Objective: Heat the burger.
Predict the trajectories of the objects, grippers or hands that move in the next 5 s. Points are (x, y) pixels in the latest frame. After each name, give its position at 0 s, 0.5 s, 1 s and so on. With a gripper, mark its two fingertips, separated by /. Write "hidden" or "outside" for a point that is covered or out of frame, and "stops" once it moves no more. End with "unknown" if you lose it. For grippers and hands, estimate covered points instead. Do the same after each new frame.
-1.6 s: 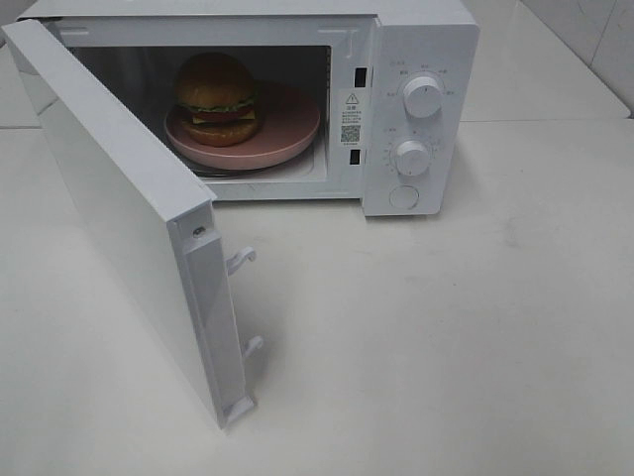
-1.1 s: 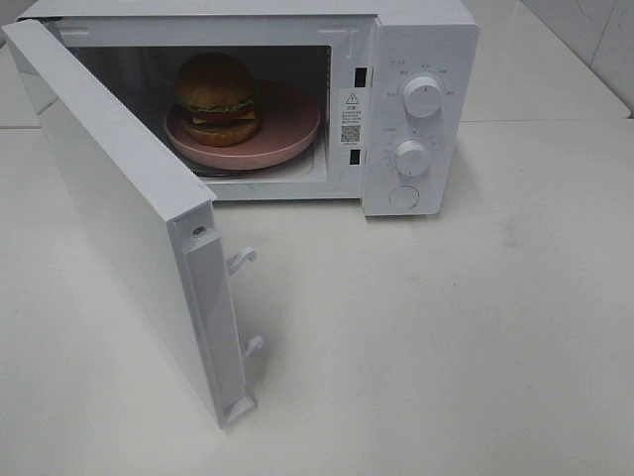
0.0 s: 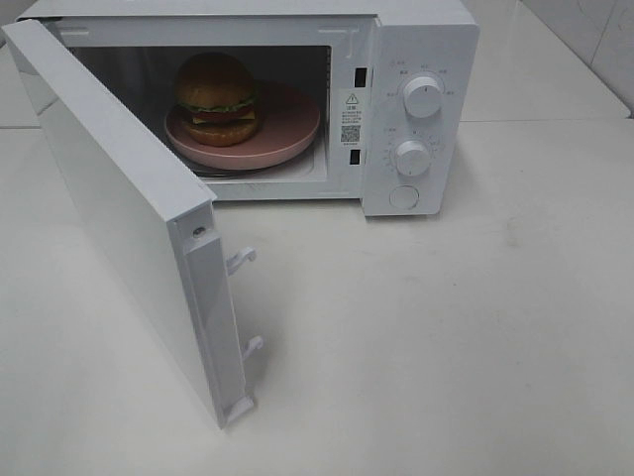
white microwave door: (126, 206) (126, 206) (126, 206) (126, 206) (126, 206) (126, 206) (126, 206) (126, 206) (144, 199) (190, 155) (205, 133)
left gripper: outside outside outside outside outside outside outside outside (92, 168)/(96, 176) (156, 134)/(160, 141) (215, 100)/(221, 106)

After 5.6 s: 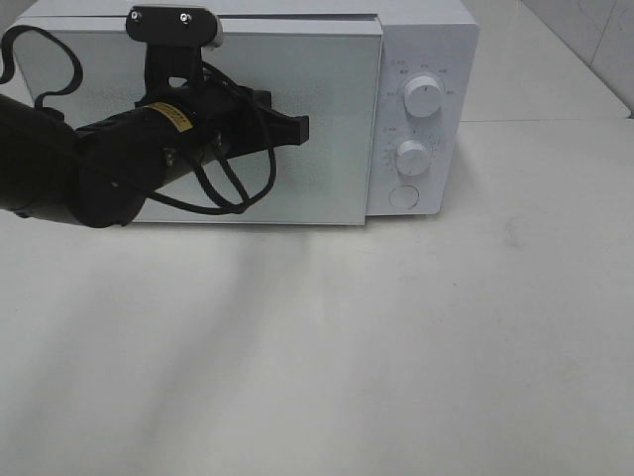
left gripper: (263, 99)/(269, 104) (285, 94)/(291, 99) (269, 191)/(277, 191) (253, 288)/(262, 283) (140, 284)/(149, 277) (3, 256)/(12, 246) outside outside outside outside outside

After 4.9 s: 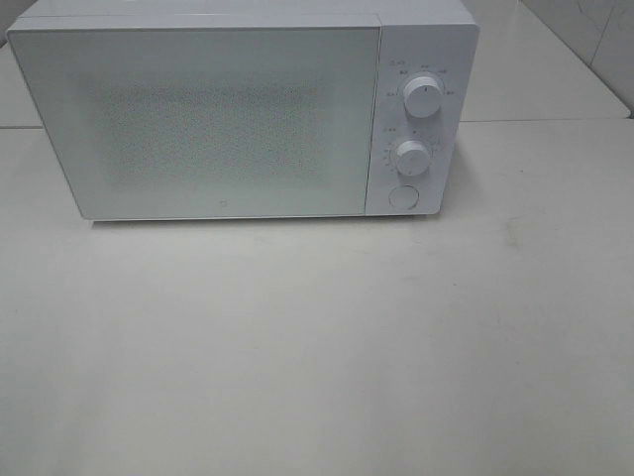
right gripper: outside outside outside outside outside (552, 149)/(565, 138) (499, 161)/(537, 157) (447, 173)/(509, 175) (402, 161)/(465, 163) (382, 153)/(444, 155) (375, 162)/(440, 163)

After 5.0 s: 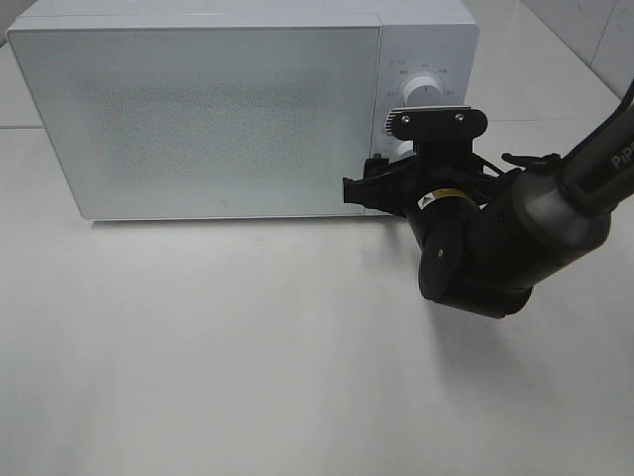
right gripper: (375, 162)/(440, 163) (375, 155)/(439, 157) (392, 154)/(428, 157) (394, 150)/(427, 161) (399, 146)/(422, 167) (406, 143)/(415, 170) (412, 141)/(408, 174) (412, 141)/(409, 174) (408, 143)/(409, 182) (398, 150)/(409, 204) (381, 198)/(404, 179)

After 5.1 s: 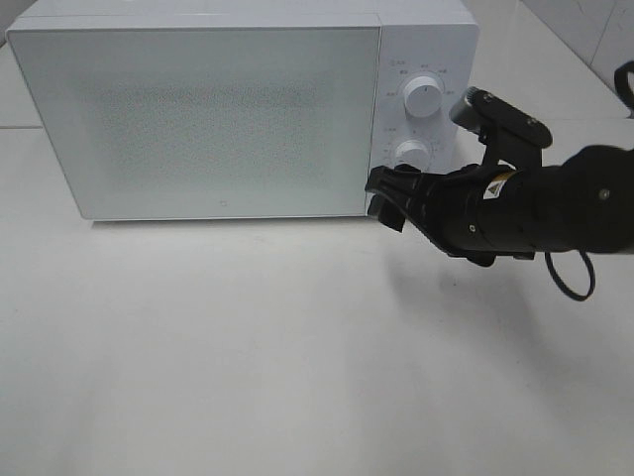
right gripper: (377, 210)/(403, 172) (418, 236)/(447, 236) (498, 226)/(551, 226) (600, 251)/(632, 253) outside outside outside outside outside outside outside

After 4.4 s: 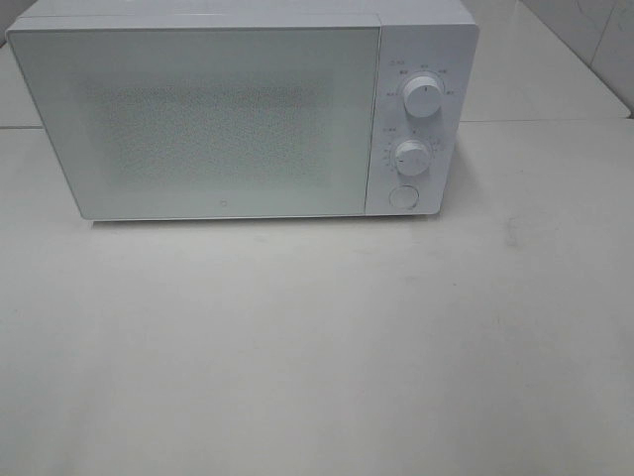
right gripper: outside outside (592, 149)/(597, 136) (544, 149)/(549, 137) (517, 161)/(522, 151) (513, 195)/(519, 186) (465, 212)/(471, 206) (422, 218)/(428, 213) (410, 214)/(417, 208) (420, 204)/(425, 203) (434, 207)/(436, 216)

